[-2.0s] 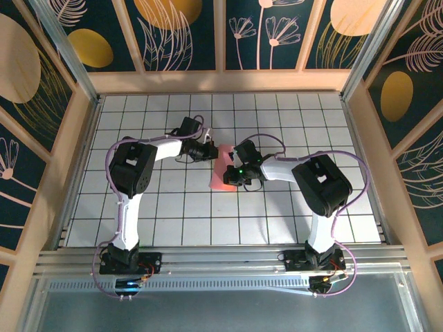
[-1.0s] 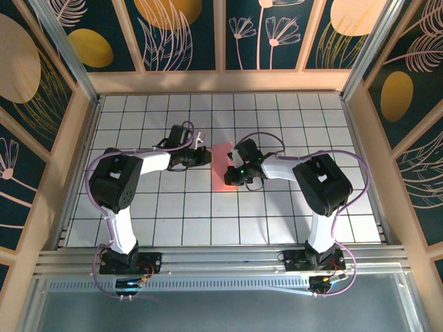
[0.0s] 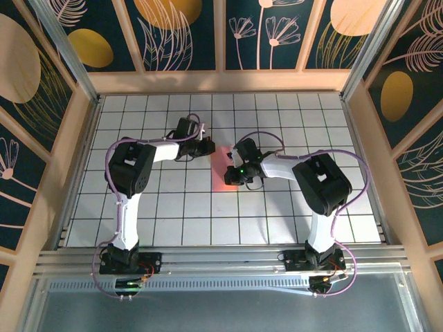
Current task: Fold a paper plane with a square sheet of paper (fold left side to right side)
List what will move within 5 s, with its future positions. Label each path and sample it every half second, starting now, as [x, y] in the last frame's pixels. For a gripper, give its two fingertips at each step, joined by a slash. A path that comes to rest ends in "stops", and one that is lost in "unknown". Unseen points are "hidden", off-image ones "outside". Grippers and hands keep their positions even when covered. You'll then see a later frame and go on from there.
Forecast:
robot's left gripper: [214, 149]/[214, 149] [204, 142]/[204, 142] [216, 163]/[216, 163] [216, 168]/[216, 168] stops
robot's right gripper: [227, 183]/[227, 183] [227, 183]/[227, 183] [226, 183]/[227, 183] [226, 183]/[226, 183] [231, 172]/[236, 173] [237, 183]/[243, 185] [235, 186]/[240, 187] [234, 187]/[239, 189] [231, 185]/[236, 187] [230, 175]/[234, 177] [230, 166]/[233, 168]

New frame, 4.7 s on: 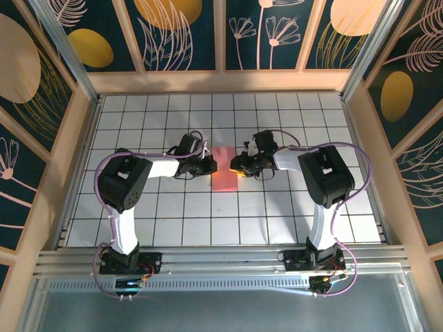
robot's left gripper: [217, 169]/[217, 169] [214, 170]/[217, 170] [215, 168]/[225, 171] [228, 181]/[242, 191] [230, 183]/[237, 188] [235, 184]/[235, 184] [233, 179]/[233, 179] [232, 179]/[232, 179] [225, 177]/[225, 177] [218, 178]/[218, 178] [217, 172]/[217, 172]
robot's right gripper: [230, 169]/[234, 172] [232, 167]/[232, 167] [233, 169]/[233, 169] [233, 169]/[233, 169] [234, 169]/[234, 169] [234, 162]/[237, 164] [253, 172]/[256, 174] [237, 185]/[237, 185] stops

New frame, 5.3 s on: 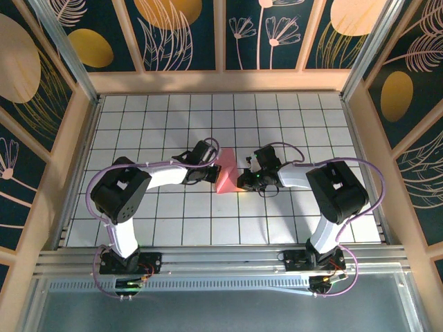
robot's left gripper: [216, 173]/[216, 173] [214, 174]/[214, 174] [215, 173]/[215, 173] [216, 172]/[216, 172] [216, 172]/[216, 172] [216, 172]/[216, 172] [216, 171]/[216, 171] [213, 169]/[216, 170] [216, 172]/[217, 172] [223, 184]/[223, 184] [224, 184]/[224, 184]
robot's right gripper: [237, 187]/[237, 187] [237, 187]/[237, 187] [237, 187]/[237, 187] [231, 175]/[231, 175] [225, 172]/[225, 172] [226, 174]/[226, 174] stops

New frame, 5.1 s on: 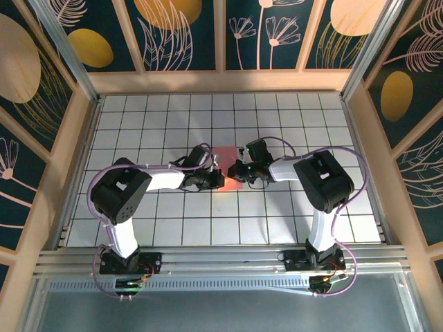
robot's right gripper: [227, 176]/[227, 176] [227, 177]/[227, 177] [227, 177]/[227, 177] [227, 177]/[227, 177] [224, 177]/[224, 177] [226, 177]/[226, 177] [241, 163]/[241, 163] [232, 169]/[232, 169] [229, 174]/[230, 174] stops

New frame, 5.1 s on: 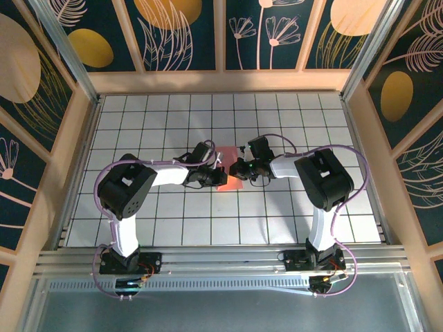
robot's left gripper: [226, 182]/[226, 182] [224, 184]/[224, 184] [221, 186]/[221, 186] [219, 188]/[219, 188] [216, 190]/[216, 190] [218, 186]/[218, 186] [225, 183]/[225, 183] [227, 180]/[227, 180] [226, 181]/[226, 181] [224, 187]/[224, 187] [221, 190]/[221, 190]

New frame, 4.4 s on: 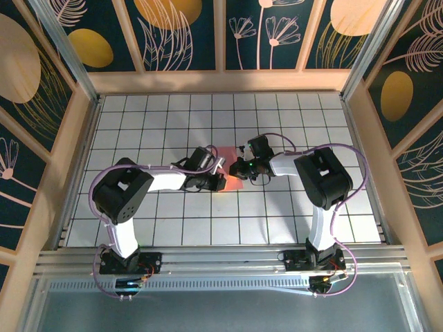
pink paper sheet: [228, 168] [228, 168] [228, 168] [228, 168] [228, 168] [227, 167] [226, 165] [224, 167] [224, 165] [227, 146] [228, 124]
robot's left gripper: [224, 186]/[224, 186] [221, 190]/[221, 190] [211, 192]/[211, 192] [209, 173]/[214, 172] [217, 172]/[221, 171] [219, 170]/[219, 170] [218, 165]/[218, 165] [216, 166]/[216, 166] [214, 167]/[216, 166] [195, 156]/[209, 151] [202, 143]/[208, 138]
robot's right gripper: [230, 175]/[230, 175] [230, 175]/[230, 175] [229, 174]/[230, 174] [236, 157]/[245, 161] [244, 159]/[255, 165] [240, 163]/[249, 167] [227, 167]/[235, 171] [223, 160]/[229, 164] [225, 163]/[227, 164] [232, 147]/[232, 147] [233, 123]/[233, 123]

